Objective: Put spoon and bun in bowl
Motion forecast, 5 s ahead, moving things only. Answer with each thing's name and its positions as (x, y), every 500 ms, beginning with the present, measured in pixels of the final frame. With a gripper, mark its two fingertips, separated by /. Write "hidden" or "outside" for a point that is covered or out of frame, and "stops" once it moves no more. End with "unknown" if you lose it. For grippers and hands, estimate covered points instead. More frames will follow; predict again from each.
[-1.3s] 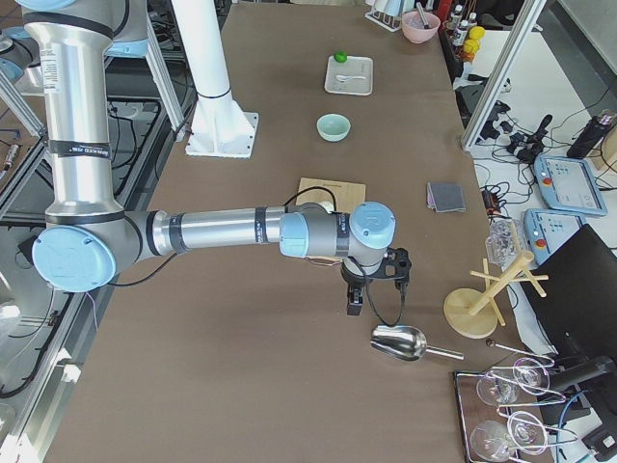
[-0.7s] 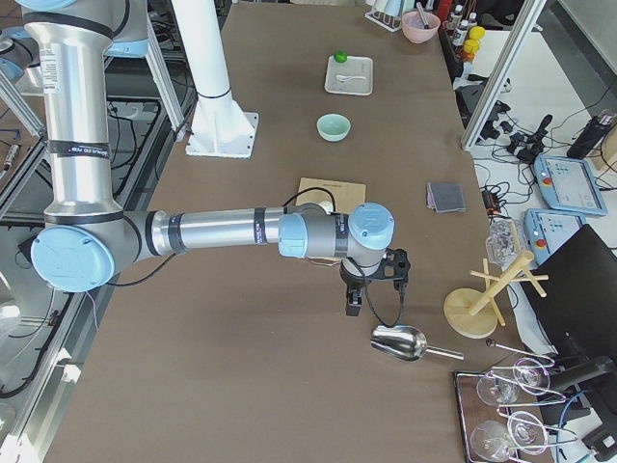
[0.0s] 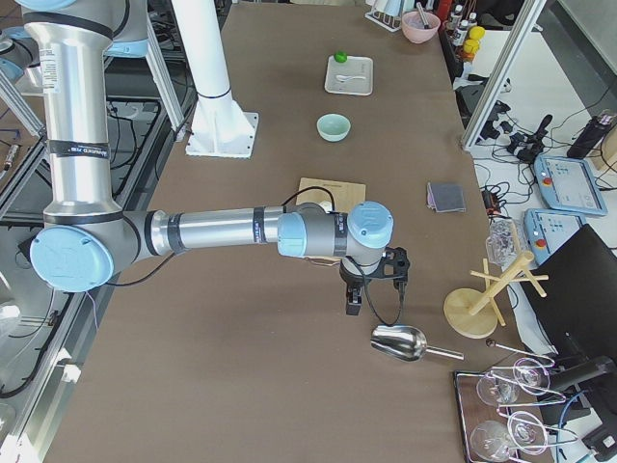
robot's left gripper: outside outside outside outside (370, 5)/(365, 13) (369, 29)/(368, 39) (364, 50)/(364, 60) (360, 65)/(360, 76) (357, 71)/(357, 81) stops
robot's right gripper: (351, 275)/(350, 308) (351, 275)/(350, 308) (351, 274)/(351, 307) (354, 268)/(354, 301) (358, 260)/(359, 293) (359, 256)/(361, 288) (361, 240)/(367, 270) (360, 227)/(368, 256) (360, 219)/(369, 247) (359, 217)/(368, 244) (359, 214)/(368, 240)

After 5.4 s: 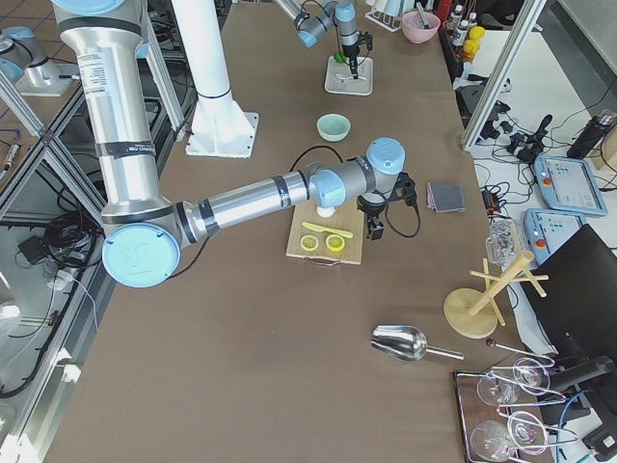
white spoon: (350, 78) (354, 76) (357, 74) (361, 72) (359, 76) (358, 78) hidden hidden hidden hidden hidden
white bun: (326, 208) (326, 208) (326, 208) (326, 208) (326, 207) (327, 202) (333, 190) (339, 179) (342, 165) (341, 148) (335, 131)
robot's left gripper: (355, 77)/(355, 80) (360, 73)/(360, 74) (371, 67)/(372, 68) (368, 74)/(369, 75) (366, 78)/(366, 79) (363, 81)/(364, 82) (351, 102)/(352, 103) (344, 117)/(344, 118) (345, 119)/(346, 120) (356, 103)/(359, 109) (370, 66)/(370, 77)
robot's right gripper: (360, 209)/(369, 236) (361, 197)/(369, 222) (357, 186)/(363, 209) (340, 192)/(341, 213) (326, 198)/(325, 218) (327, 200)/(326, 205) (336, 183)/(336, 188) (339, 173)/(339, 176) (341, 169)/(341, 173) (340, 149)/(340, 153) (333, 126)/(333, 129)

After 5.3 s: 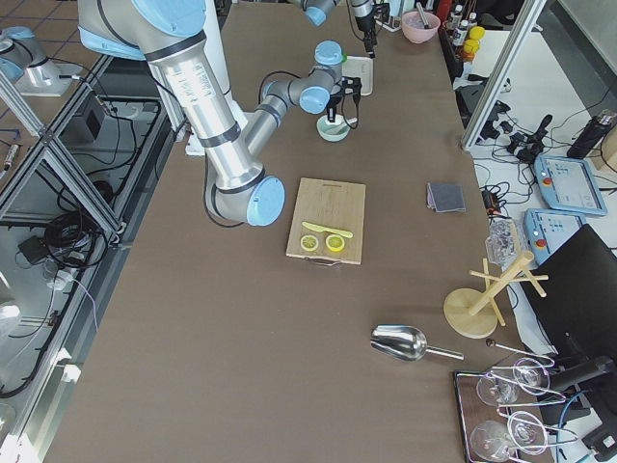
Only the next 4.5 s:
robot's left gripper: (375, 46)/(373, 58) (375, 33)/(374, 45) (373, 28)/(372, 40) (367, 27)/(367, 38) (365, 24)/(362, 36) (360, 12)/(355, 23) outside/(351, 6) outside/(341, 1) stops
robot's right gripper: (332, 119)/(332, 122) (333, 114)/(333, 117) (331, 114)/(331, 121) (334, 102)/(332, 119) (340, 116)/(340, 134) (359, 168)/(361, 188) (366, 259)/(374, 287) (347, 305)/(349, 340) (349, 304)/(350, 339) (352, 302)/(352, 337)

